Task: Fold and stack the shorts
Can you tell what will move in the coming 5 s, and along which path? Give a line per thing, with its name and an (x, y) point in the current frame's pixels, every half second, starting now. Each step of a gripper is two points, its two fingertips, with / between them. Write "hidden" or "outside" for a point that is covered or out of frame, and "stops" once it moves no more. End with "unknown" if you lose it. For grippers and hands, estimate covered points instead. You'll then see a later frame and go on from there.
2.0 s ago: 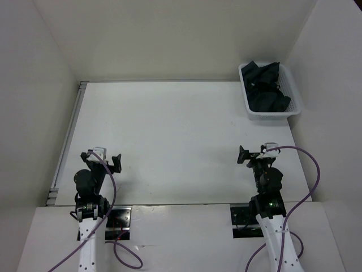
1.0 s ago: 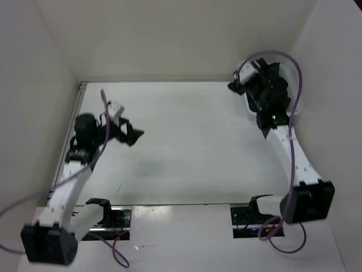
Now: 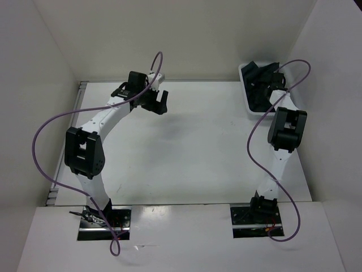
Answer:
dark shorts: (264, 88) (265, 82) (236, 74) (174, 116) (168, 123) (170, 124) (175, 128) (176, 130) (177, 129) (171, 118) (169, 77)
robot's left gripper: (152, 104)/(166, 110) (151, 103)/(165, 109) (140, 86)/(157, 93) (92, 86)/(113, 88) (130, 122)/(146, 127) (143, 133)/(153, 137) (137, 140)/(140, 141) (146, 141)/(159, 150) (154, 155)/(162, 162) (133, 115)/(133, 115) (108, 100)/(108, 100)
robot's right gripper: (259, 104)/(269, 107) (267, 91)/(267, 91) (231, 9)/(234, 9) (184, 107)/(199, 100) (184, 101)/(197, 96) (187, 118)/(190, 116) (213, 124)/(215, 122) (184, 111)/(190, 108) (184, 126)/(184, 126) (184, 100)/(184, 100) (201, 78)/(204, 76)

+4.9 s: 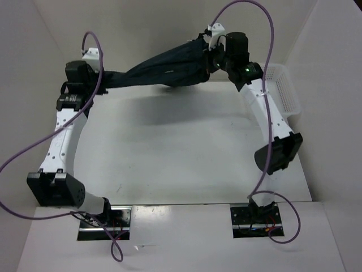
dark shorts: (169, 68) (169, 114) (169, 130) (169, 130) (167, 130) (169, 114) (175, 123) (180, 136) (179, 142) (175, 146) (174, 147)
robot's left gripper: (104, 83)/(104, 83) (124, 160)/(126, 160) (114, 164)/(123, 167) (116, 169)/(131, 173) (119, 178)/(121, 179) (116, 129)/(116, 129) (111, 137)/(111, 137) (116, 167)/(116, 167) (110, 171)/(118, 173) (111, 161)/(124, 164) (117, 142)/(130, 145)
robot's right gripper: (199, 62)/(199, 62) (212, 149)/(221, 140) (207, 145)/(216, 139) (203, 146)/(209, 143) (205, 146)/(205, 146) (199, 96)/(199, 96) (222, 140)/(222, 140) (230, 163)/(230, 163) (231, 171)/(234, 162) (227, 158)/(235, 147) (221, 125)/(232, 118)

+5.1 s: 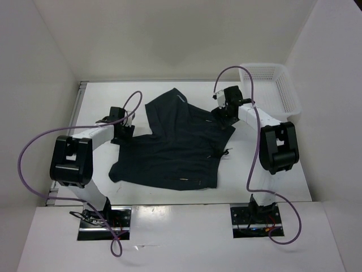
robot's left gripper: (121, 144)/(129, 145) (119, 139)/(126, 140) (141, 106)/(155, 110) (149, 114)/(153, 115) (137, 117)/(142, 119) (132, 116)/(142, 118) (138, 109)/(149, 112) (144, 111)/(144, 111) (128, 120)/(128, 120) (122, 124)/(133, 126) (145, 101)/(156, 104)
robot's right gripper: (222, 127)/(233, 121) (221, 128)/(231, 122) (220, 125)/(231, 119) (220, 124)/(231, 118) (225, 124)/(225, 124) (219, 125)/(221, 123) (219, 125)/(221, 123) (219, 126)/(221, 125) (219, 126)/(221, 125) (212, 128)/(221, 121) (215, 114)/(224, 108)

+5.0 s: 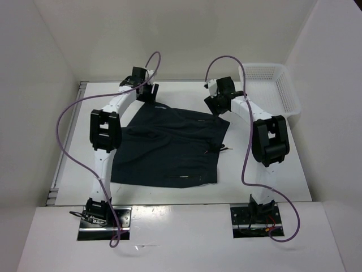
dark shorts: (169, 147) (169, 147) (169, 145) (174, 137) (178, 141) (178, 154) (180, 160) (183, 163) stops
robot's left gripper: (144, 100)/(155, 102) (146, 101)/(158, 104) (156, 102)/(156, 102) (147, 82)/(147, 82) (131, 115)/(131, 115) (122, 129)/(122, 129) (126, 160)/(126, 160) (123, 170)/(126, 172) (133, 162)/(138, 165) (139, 167)/(145, 171) (138, 173)/(144, 177)
robot's right gripper: (214, 114)/(224, 108) (217, 128)/(228, 121) (222, 126)/(223, 126) (220, 108)/(221, 107) (221, 120)/(222, 119) (222, 133)/(222, 132) (224, 155)/(224, 154) (228, 166)/(227, 160) (231, 175)/(226, 161) (220, 172)/(214, 153) (217, 180)/(214, 164)

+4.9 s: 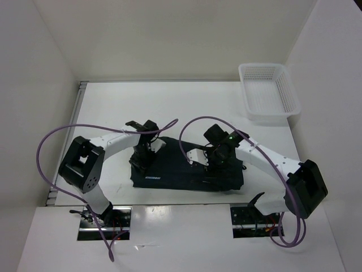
robot's left gripper: (138, 172)/(144, 176) (140, 175)/(140, 175) (133, 174)/(137, 178) (133, 168)/(139, 172) (137, 174)/(137, 174) (128, 186)/(128, 186) (130, 184)/(130, 184) (134, 174)/(134, 174) (137, 175)/(137, 175) (138, 173)/(138, 173) (140, 126)/(140, 126)
robot's right gripper: (216, 178)/(213, 161) (216, 176)/(216, 174) (212, 185)/(212, 183) (213, 184)/(212, 182) (212, 183)/(212, 183) (212, 184)/(212, 184) (216, 191)/(208, 173) (220, 200)/(212, 181) (217, 199)/(215, 192) (217, 185)/(217, 185) (223, 141)/(223, 141)

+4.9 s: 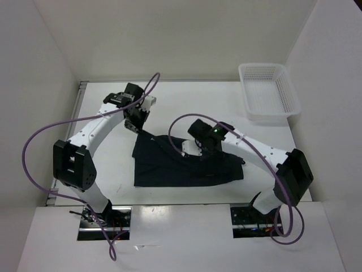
dark shorts: (185, 162) (185, 151) (186, 153) (186, 157) stops
robot's left gripper: (141, 134)/(141, 134) (136, 101)/(136, 101) (137, 126)/(137, 126) (134, 165)/(134, 165) (134, 171)/(134, 171) (130, 176)/(132, 179) (145, 163)/(148, 166) (143, 168)/(146, 171) (153, 146)/(157, 148) (153, 148)/(157, 151) (161, 146)/(164, 149)
robot's right gripper: (220, 151)/(220, 151) (222, 109)/(222, 109) (220, 122)/(220, 122) (216, 158)/(216, 158) (220, 167)/(220, 167) (213, 173)/(212, 165) (227, 161)/(228, 160) (226, 134)/(231, 130) (231, 150)/(246, 146) (229, 159)/(237, 155) (232, 149)/(232, 149)

